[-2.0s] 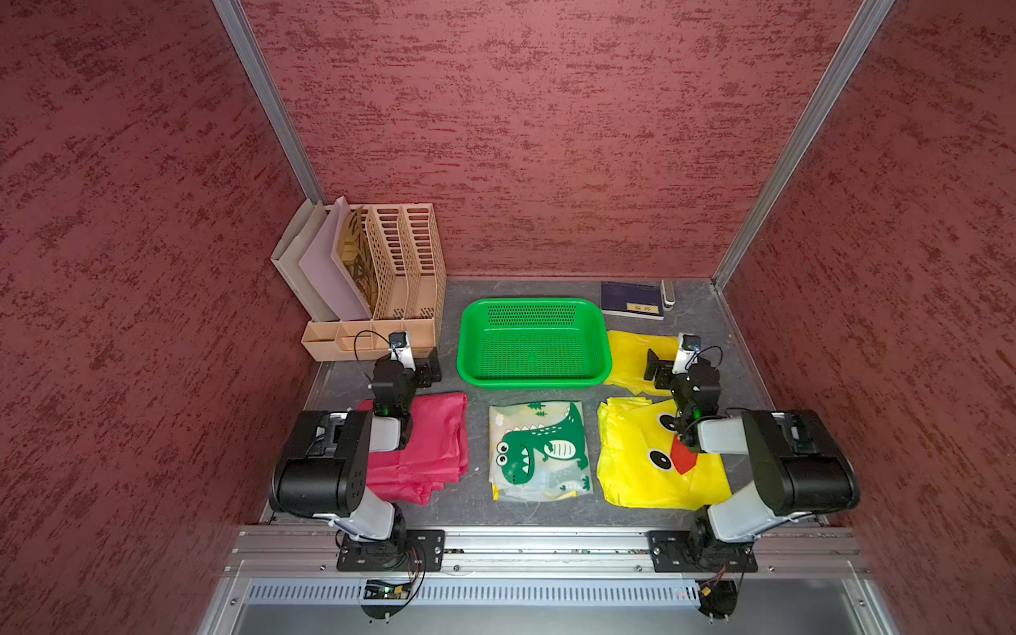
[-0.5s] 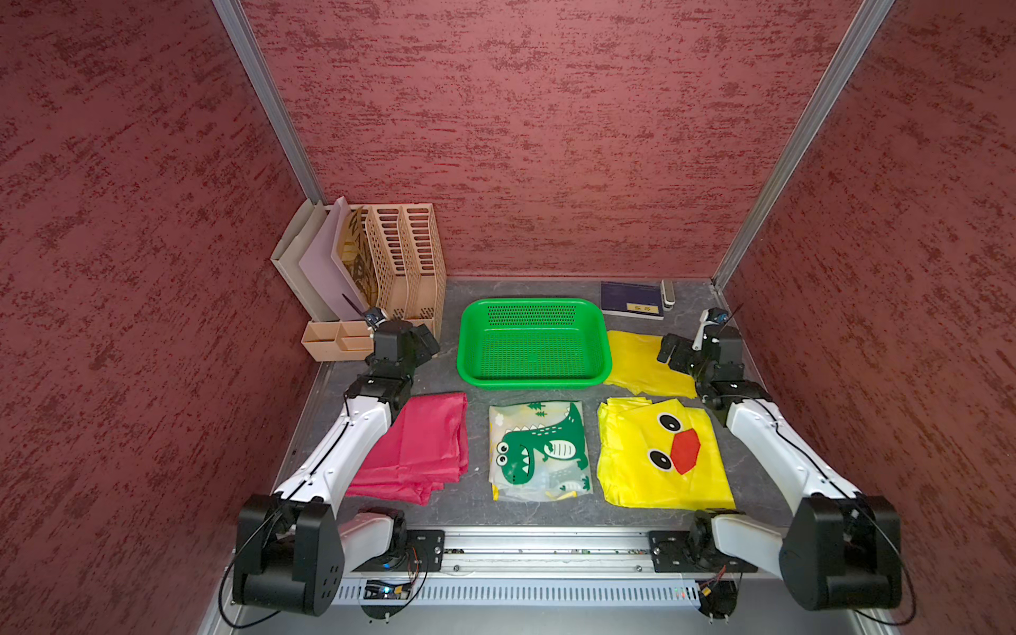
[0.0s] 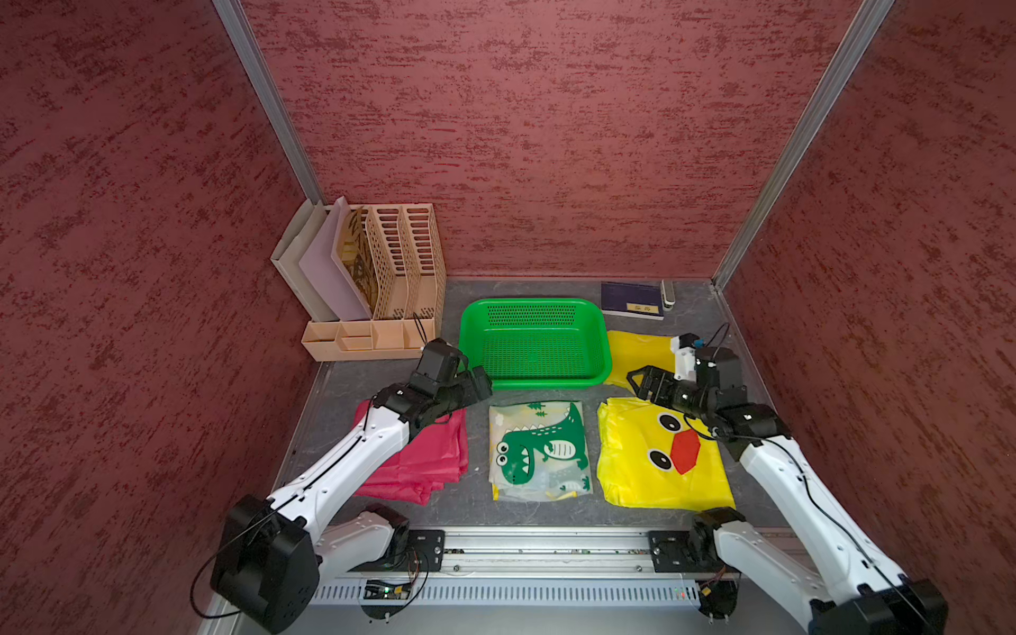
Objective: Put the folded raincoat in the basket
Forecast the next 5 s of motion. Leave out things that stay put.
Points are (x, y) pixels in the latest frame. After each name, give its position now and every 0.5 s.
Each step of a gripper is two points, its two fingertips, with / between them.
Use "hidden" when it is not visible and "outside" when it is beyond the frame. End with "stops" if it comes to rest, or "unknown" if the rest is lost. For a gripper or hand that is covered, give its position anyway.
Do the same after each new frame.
dinosaur print raincoat: (540, 451) (540, 451) (540, 451) (540, 451) (541, 451) (543, 451) (543, 451) (541, 429) (539, 387) (535, 358) (532, 337)
robot's left gripper: (453, 395)/(489, 381) (478, 428)/(512, 418) (485, 445)/(520, 435) (490, 453)/(525, 445) (497, 457)/(529, 451) (500, 458)/(520, 455) (510, 452)/(520, 451) (507, 434)/(521, 433) (504, 382)/(513, 380) (508, 341)/(518, 338) (507, 334)/(516, 331)
robot's right gripper: (628, 376)/(656, 385) (587, 426)/(611, 429) (570, 444)/(596, 445) (561, 445)/(588, 447) (557, 454)/(582, 455) (562, 453)/(573, 453) (563, 454)/(567, 453) (564, 436)/(568, 436) (553, 385)/(557, 384) (550, 341)/(554, 341) (550, 338)/(554, 338)

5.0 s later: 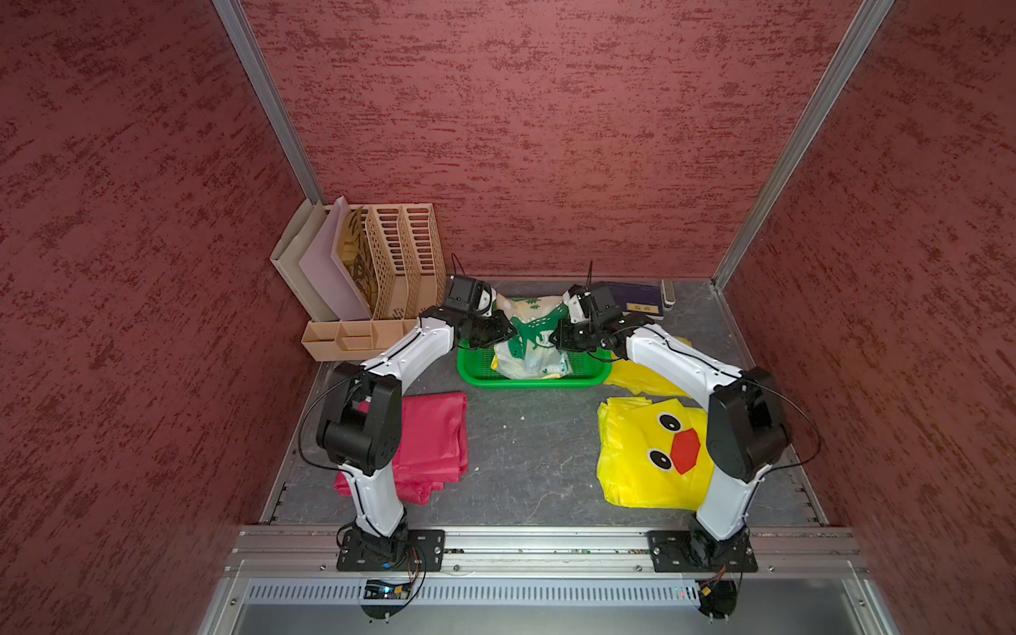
yellow duck raincoat: (660, 454) (660, 454) (660, 454) (660, 454) (660, 454) (660, 454) (658, 455) (647, 458) (645, 459) (643, 458) (628, 454)
robot's left gripper: (507, 335)/(516, 332) (495, 338)/(525, 328) (497, 326)/(531, 320) (497, 333)/(532, 328) (484, 352)/(521, 346) (496, 395)/(534, 391) (499, 404)/(537, 401) (495, 411)/(533, 408) (503, 413)/(540, 412) (512, 418)/(548, 419) (509, 421)/(546, 421)
robot's right gripper: (551, 338)/(554, 339) (544, 340)/(558, 342) (552, 327)/(573, 330) (557, 336)/(577, 338) (595, 375)/(617, 375) (614, 435)/(636, 436) (605, 458)/(628, 459) (577, 456)/(600, 455) (612, 427)/(637, 429) (595, 437)/(618, 438) (577, 436)/(599, 437)

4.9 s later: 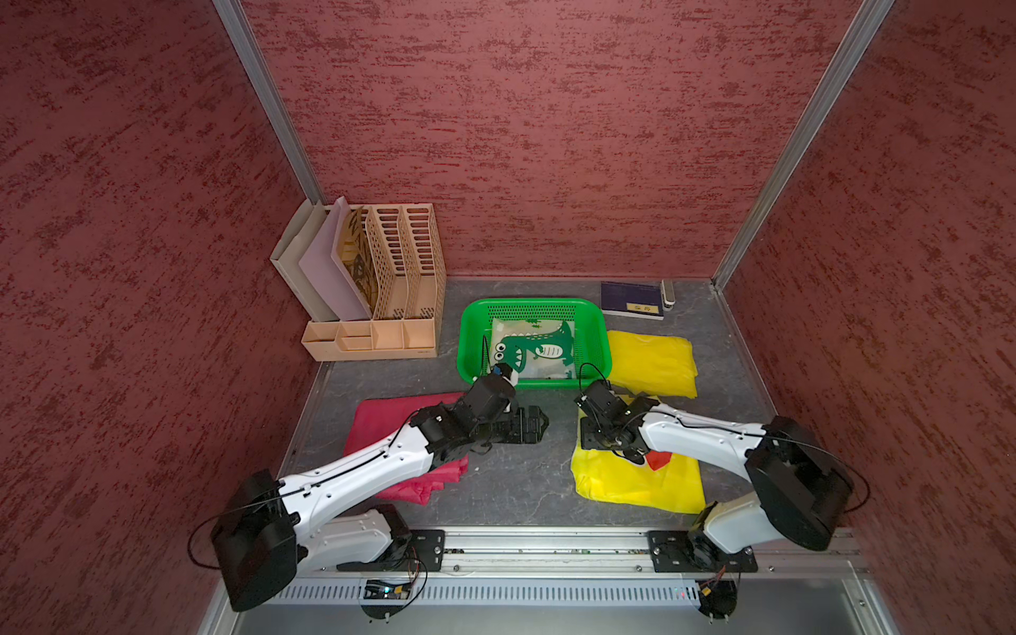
yellow duck raincoat: (637, 454) (604, 453) (587, 455) (586, 457) (586, 457) (586, 457) (590, 455) (591, 454) (589, 454) (579, 458) (571, 458)
robot's left gripper: (510, 421)/(547, 422) (507, 422)/(545, 422) (494, 434)/(531, 433) (501, 450)/(538, 449) (521, 466)/(557, 465) (522, 467)/(558, 464) (530, 462)/(566, 459) (537, 459)/(566, 457) (544, 458)/(567, 457) (544, 462)/(557, 461) (546, 461)/(549, 461)
robot's right gripper: (584, 437)/(606, 438) (552, 441)/(573, 441) (530, 447)/(553, 447) (573, 419)/(600, 419) (616, 434)/(644, 439) (618, 431)/(645, 437) (614, 437)/(640, 443) (611, 438)/(636, 444) (607, 440)/(631, 446) (599, 449)/(614, 453) (594, 451)/(597, 451)

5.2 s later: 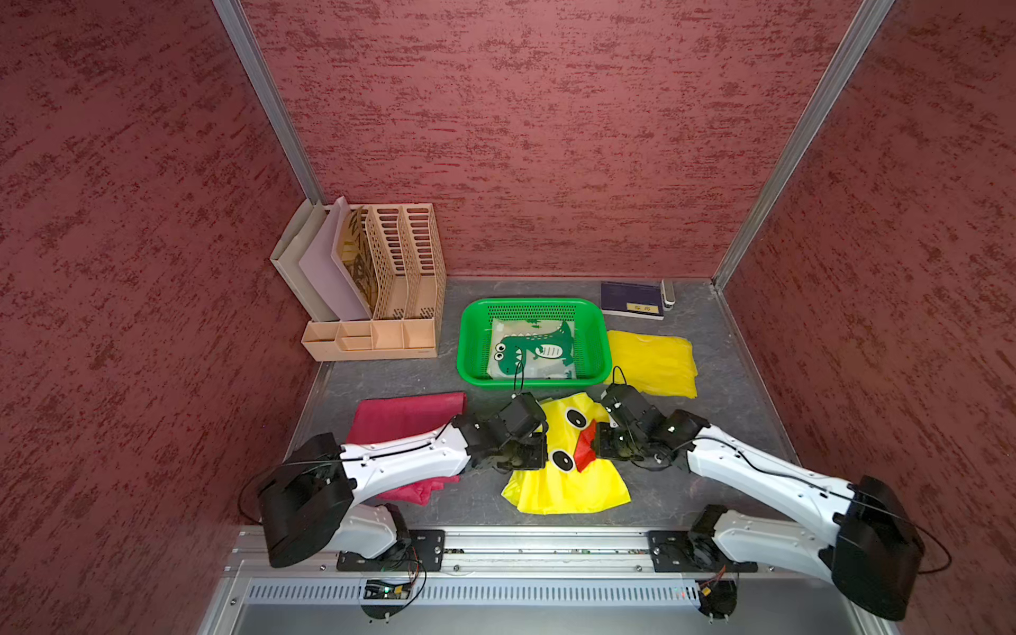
yellow duck raincoat: (568, 456) (565, 438) (552, 398) (540, 357) (533, 335) (532, 337) (531, 340) (531, 344) stops
robot's left gripper: (543, 457)/(546, 457) (539, 442)/(542, 442) (524, 403)/(527, 403) (516, 360)/(519, 360) (513, 334)/(515, 333) (513, 337)/(516, 337) (503, 342)/(522, 337) (495, 335)/(528, 328) (485, 329)/(521, 323) (517, 309)/(545, 301) (511, 329)/(536, 317)
robot's right gripper: (592, 446)/(595, 446) (589, 427)/(592, 427) (574, 389)/(577, 389) (570, 347)/(572, 347) (565, 326)/(567, 326) (562, 331)/(565, 332) (562, 339)/(565, 339) (562, 336)/(577, 340) (562, 328)/(581, 331) (562, 321)/(569, 323) (555, 338)/(560, 339)

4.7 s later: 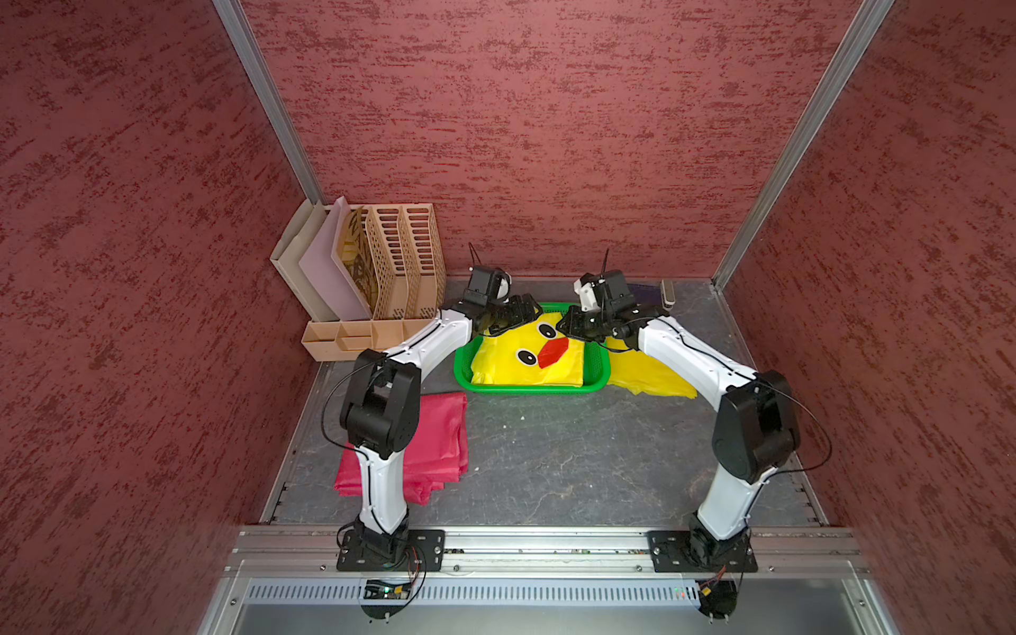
robot's left gripper: (516, 320)/(541, 310) (511, 331)/(536, 319) (499, 297)/(531, 285) (469, 359)/(501, 345) (451, 400)/(483, 384) (429, 401)/(460, 380) (422, 407)/(451, 384) (418, 405)/(446, 382) stops
robot's right gripper: (558, 325)/(564, 327) (554, 341)/(560, 342) (552, 314)/(568, 317) (544, 370)/(559, 370) (509, 417)/(532, 416) (473, 414)/(500, 414) (453, 419)/(481, 420) (451, 421)/(468, 421) (467, 427)/(468, 427) (459, 419)/(479, 417) (461, 400)/(485, 397)

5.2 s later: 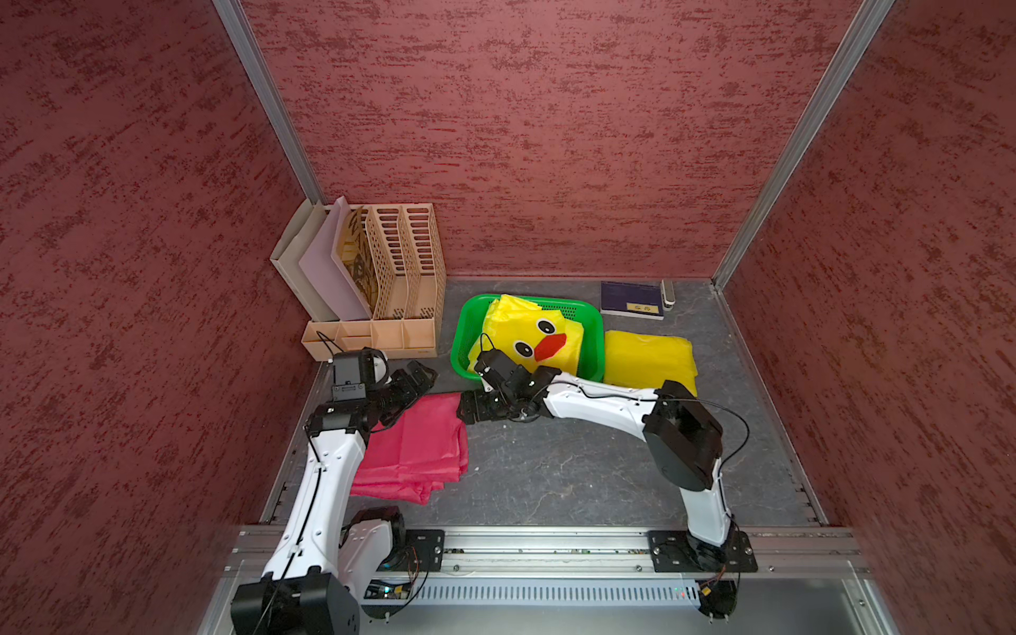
pink folded raincoat: (406, 448) (406, 448) (406, 448) (432, 452) (473, 456) (505, 457) stops
robot's left gripper: (408, 400)/(435, 374) (399, 395)/(425, 367) (403, 396)/(428, 369) (418, 398)/(445, 374) (464, 413)/(494, 398) (475, 431)/(509, 423) (450, 444)/(489, 433) (447, 459)/(485, 447) (454, 462)/(484, 453) (465, 459)/(482, 455) (478, 452)/(480, 452)
robot's right gripper: (459, 413)/(489, 409) (449, 431)/(478, 430) (450, 441)/(465, 440) (483, 446)/(483, 446) (537, 451)/(538, 451) (558, 456)/(575, 453) (547, 453)/(584, 452) (528, 449)/(563, 453) (520, 445)/(549, 449) (527, 454)/(540, 456) (537, 455)/(538, 455)

